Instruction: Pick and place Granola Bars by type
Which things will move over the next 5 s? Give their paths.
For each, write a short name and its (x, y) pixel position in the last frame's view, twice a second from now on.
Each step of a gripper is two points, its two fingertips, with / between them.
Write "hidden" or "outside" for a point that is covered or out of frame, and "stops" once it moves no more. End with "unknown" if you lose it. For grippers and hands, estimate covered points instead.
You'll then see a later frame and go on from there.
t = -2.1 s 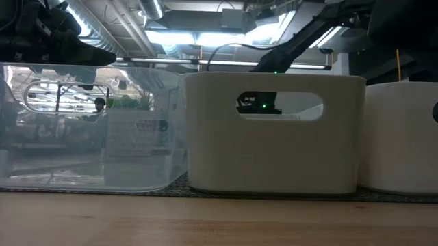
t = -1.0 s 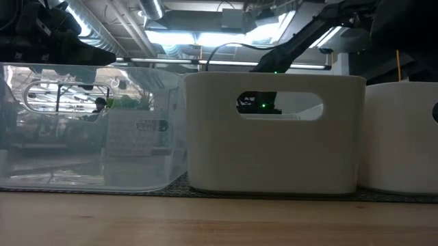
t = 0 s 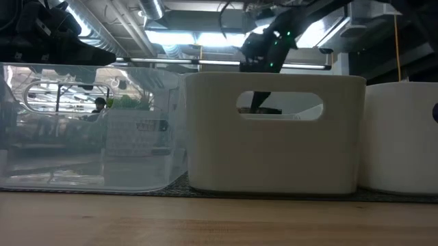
green and red granola bar: hidden hidden hidden hidden (293, 6) (308, 1) hidden hidden (349, 8) (371, 67) (398, 111)
robot's right gripper: (251, 109)/(251, 109) (259, 85)/(259, 85) (270, 50)/(270, 50) (289, 21)/(289, 21) (299, 4)/(299, 4) outside outside outside outside (378, 66)/(378, 66) (396, 113)/(396, 113)

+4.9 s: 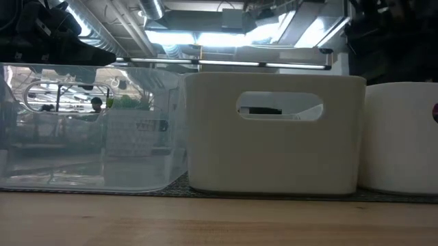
robot's right gripper: (387, 108)/(388, 108) (397, 106)/(406, 118) (311, 47)/(316, 61) (273, 40)/(275, 48) (247, 97)/(249, 101) (221, 121)/(230, 124) (226, 143)/(236, 142) (222, 142)/(233, 143) (227, 151)/(237, 152) (231, 153)/(235, 153) (225, 130)/(226, 130)

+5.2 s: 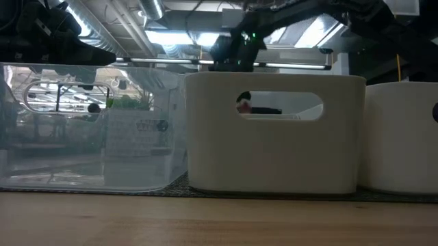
green and red granola bar: (237, 107) (246, 60) hidden hidden (347, 18) (357, 45) (351, 74) (346, 104) (345, 105) hidden hidden
robot's right gripper: (223, 110)/(224, 111) (232, 67)/(233, 68) outside outside (335, 33)/(335, 34) (345, 68)/(346, 68) (342, 112)/(343, 113) (338, 124)/(343, 128) (331, 118)/(337, 123) (357, 108)/(380, 118) (307, 42)/(316, 51)

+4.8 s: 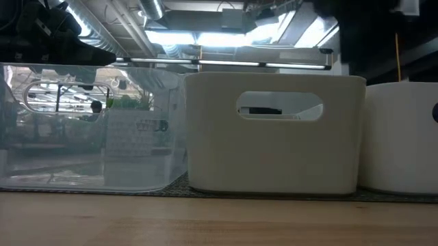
blue granola bar: hidden hidden hidden hidden hidden hidden hidden hidden (259, 111) (239, 70) (226, 49)
robot's left gripper: (114, 59)/(114, 59) (114, 59)/(114, 59) (114, 59)/(114, 59) (114, 59)/(114, 59) (114, 59)/(114, 59) (114, 59)/(114, 59) (114, 59)/(114, 59) (114, 59)/(114, 59) (114, 59)/(114, 59) (115, 59)/(114, 59) (117, 32)/(117, 32)
robot's right gripper: (344, 69)/(358, 75) (280, 39)/(285, 46) (264, 64)/(264, 69) (255, 100)/(255, 102) (251, 140)/(251, 142) (247, 154)/(248, 153) (249, 160)/(249, 158) (256, 157)/(256, 157) (263, 123)/(263, 123) (244, 69)/(244, 70) (237, 59)/(237, 61)

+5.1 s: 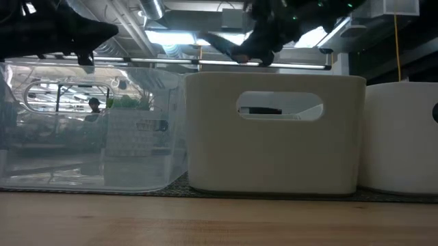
blue granola bar: (224, 46) (220, 17) (221, 9) (223, 7) (224, 7) (224, 7) (222, 6) (188, 0) (151, 1) (119, 39) (124, 81)
robot's left gripper: (118, 30)/(118, 30) (117, 19)/(117, 19) (150, 6)/outside (204, 10)/outside (228, 5)/outside (229, 1)/outside outside outside outside (134, 43)/(133, 41) (130, 75)/(127, 70)
robot's right gripper: (233, 54)/(233, 56) (227, 28)/(227, 31) (225, 18)/(225, 21) (225, 14)/(225, 16) (225, 11)/(225, 14) (225, 12)/(225, 15) (233, 8)/(231, 17) (278, 22)/(277, 29) (284, 21)/(285, 27) stops

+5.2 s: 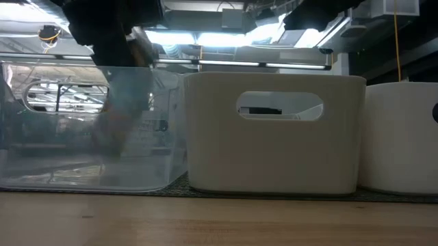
blue granola bar: (125, 98) (112, 154) stops
robot's left gripper: (131, 79)/(126, 68) (146, 49)/(134, 30) (166, 68)/(160, 63) (181, 97)/(174, 97) (210, 120)/(201, 123) (222, 133)/(213, 138) (222, 141)/(212, 146) (227, 146)/(219, 150) (219, 155)/(219, 156) (235, 120)/(235, 120) (227, 60)/(227, 60)
robot's right gripper: (284, 22)/(285, 28) (283, 18)/(283, 23) (283, 17)/(283, 23) (283, 24)/(283, 29) (283, 28)/(283, 34) (283, 29)/(283, 34) (283, 29)/(283, 35) (283, 29)/(283, 35) (283, 29)/(283, 35) (283, 29)/(283, 35) (286, 35)/(285, 40)

